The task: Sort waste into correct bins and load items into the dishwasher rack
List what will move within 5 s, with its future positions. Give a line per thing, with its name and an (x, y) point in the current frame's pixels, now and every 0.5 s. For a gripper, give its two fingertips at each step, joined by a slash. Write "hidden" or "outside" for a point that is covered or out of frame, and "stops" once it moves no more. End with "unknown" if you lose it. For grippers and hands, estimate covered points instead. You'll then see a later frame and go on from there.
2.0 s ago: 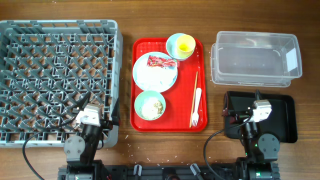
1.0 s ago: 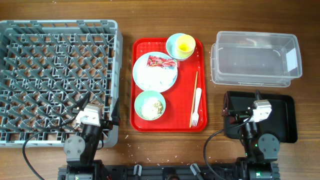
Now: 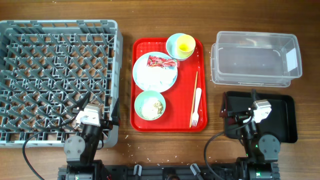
crumpled white napkin: (155, 74) (155, 74) (155, 74) (155, 74) (154, 73) (188, 47) (249, 51) (243, 60) stops
robot's right gripper: (224, 93)/(250, 89) (218, 76)/(237, 79) (147, 81)/(169, 77) (149, 80)/(162, 78) (152, 79)/(152, 79) (185, 49)/(185, 49) (251, 54)/(251, 54) (242, 53)/(267, 62) (166, 65)/(180, 63) (144, 69)/(161, 60) (147, 75)/(164, 64)

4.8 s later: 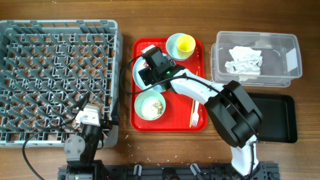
red snack wrapper: (160, 66) hidden (161, 28) hidden hidden (254, 57) stops
black tray: (261, 117) (261, 117) (261, 117) (261, 117) (261, 117) (261, 117) (261, 117) (261, 117) (261, 117) (251, 112) (241, 108)
robot's right gripper: (144, 73)/(163, 62) (155, 76)/(159, 73) (169, 49)/(169, 49) (251, 54)/(251, 54) (243, 53)/(265, 65) (203, 75)/(216, 81) (196, 114)/(202, 115) (220, 105)/(230, 108) (221, 109)/(228, 110) (213, 106)/(213, 106) (202, 104)/(205, 104)

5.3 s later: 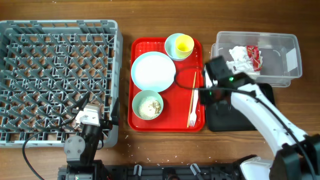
crumpled white napkin: (245, 60) (245, 60) (245, 60) (242, 62) (234, 60) stops
red snack wrapper: (254, 57) (254, 57) (254, 57) (254, 60) hidden hidden (243, 57) stops
green bowl: (148, 105) (148, 105) (148, 105) (148, 105) (148, 105) (148, 105) (148, 105) (162, 104) (173, 102) stops
rice and food scraps: (150, 107) (150, 107) (150, 107) (150, 107) (150, 107) (150, 107) (150, 107) (163, 107) hidden hidden hidden
clear plastic bin: (257, 58) (257, 58) (257, 58) (254, 60) (247, 58) stops
robot's right gripper: (200, 97)/(210, 96) (212, 52)/(227, 53) (214, 57)/(220, 57) (210, 58)/(211, 58) (202, 58)/(207, 58) (189, 62)/(199, 60) (143, 113)/(152, 110) (166, 105)/(174, 103) (157, 103)/(168, 101) (156, 109)/(162, 107) (157, 108)/(159, 108)

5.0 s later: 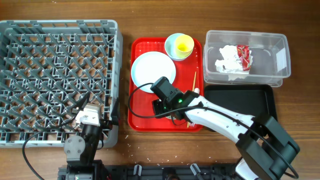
green bowl: (175, 103) (178, 105) (218, 103) (246, 98) (240, 92) (235, 89) (234, 89) (230, 86) (213, 85) (180, 104) (158, 105)
rice and food scraps: hidden hidden (222, 106) (248, 102) (244, 106) (238, 107) stops
robot's right gripper: (157, 108)/(159, 108) (162, 110)/(162, 110) (201, 100)/(201, 100) (235, 90)/(235, 90) (243, 86)/(243, 86) (240, 86)/(240, 86) (241, 85)/(241, 85) (243, 82)/(243, 82) (213, 79)/(213, 79) (170, 104)/(170, 104) (146, 104)/(154, 101)

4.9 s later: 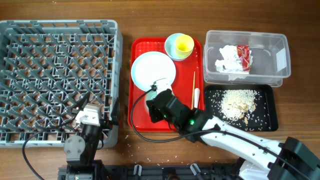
green bowl: (159, 104) (151, 111) stops
grey dishwasher rack: (58, 84) (58, 84) (58, 84) (58, 84) (58, 84) (58, 84) (58, 84) (59, 84) (61, 79) (63, 74) (63, 79)
robot's left gripper: (89, 93)/(116, 98) (89, 93)/(116, 98) (89, 93)/(116, 98) (81, 90)/(109, 93) (87, 58)/(94, 56) (107, 63)/(118, 61) (112, 75)/(116, 75) (114, 71)/(114, 71) (121, 70)/(121, 70) (122, 68)/(122, 68) (122, 71)/(122, 71)
robot's right gripper: (147, 102)/(153, 100) (185, 96)/(201, 96) (200, 93)/(225, 99) (198, 95)/(223, 101) stops

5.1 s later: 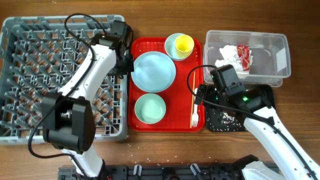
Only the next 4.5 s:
robot's left gripper: (122, 71)/(122, 71) (121, 74)/(121, 74) (121, 75)/(121, 75) (121, 72)/(122, 72) (122, 70)/(122, 70) (123, 70)/(123, 70) (124, 69)/(124, 69) (121, 71)/(134, 71) (112, 89)/(119, 88) (120, 107)/(122, 107)

